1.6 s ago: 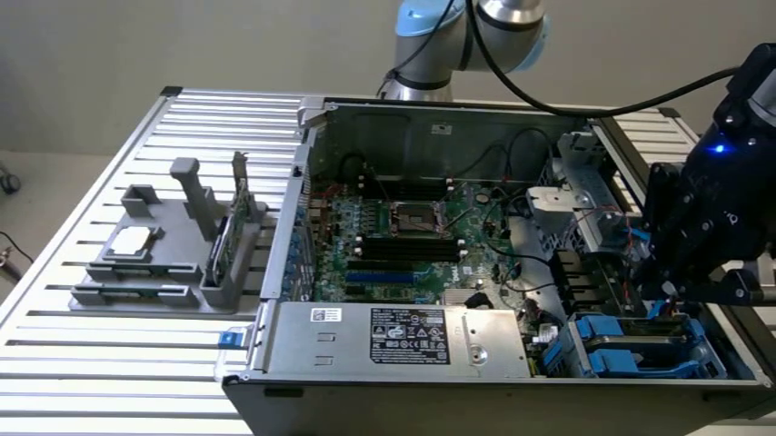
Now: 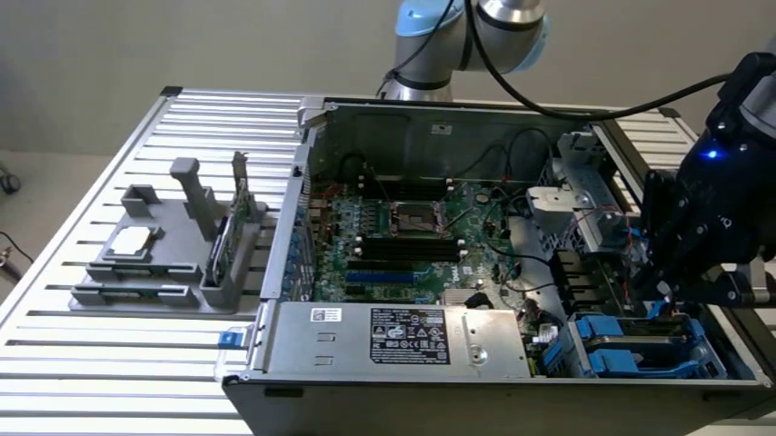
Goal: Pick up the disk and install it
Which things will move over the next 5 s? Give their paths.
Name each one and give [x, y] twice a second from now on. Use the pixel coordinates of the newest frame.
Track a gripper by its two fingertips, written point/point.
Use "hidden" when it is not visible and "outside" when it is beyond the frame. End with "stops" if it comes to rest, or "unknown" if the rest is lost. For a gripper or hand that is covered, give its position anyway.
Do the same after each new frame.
gripper: [648, 299]/[644, 292] [647, 299]/[643, 292] [646, 302]/[643, 295] [646, 305]/[643, 298] [648, 309]/[645, 302] [649, 313]/[645, 306] [649, 317]/[645, 309] [648, 319]/[645, 312] stops

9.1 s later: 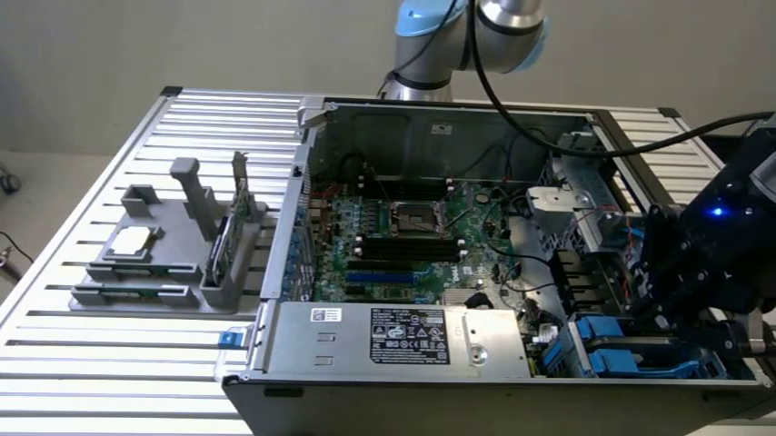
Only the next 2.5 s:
gripper: [645, 328]/[642, 321] [648, 332]/[641, 316] [655, 325]/[648, 309] [649, 322]/[642, 305] [635, 320]/[628, 304] [622, 318]/[616, 301]

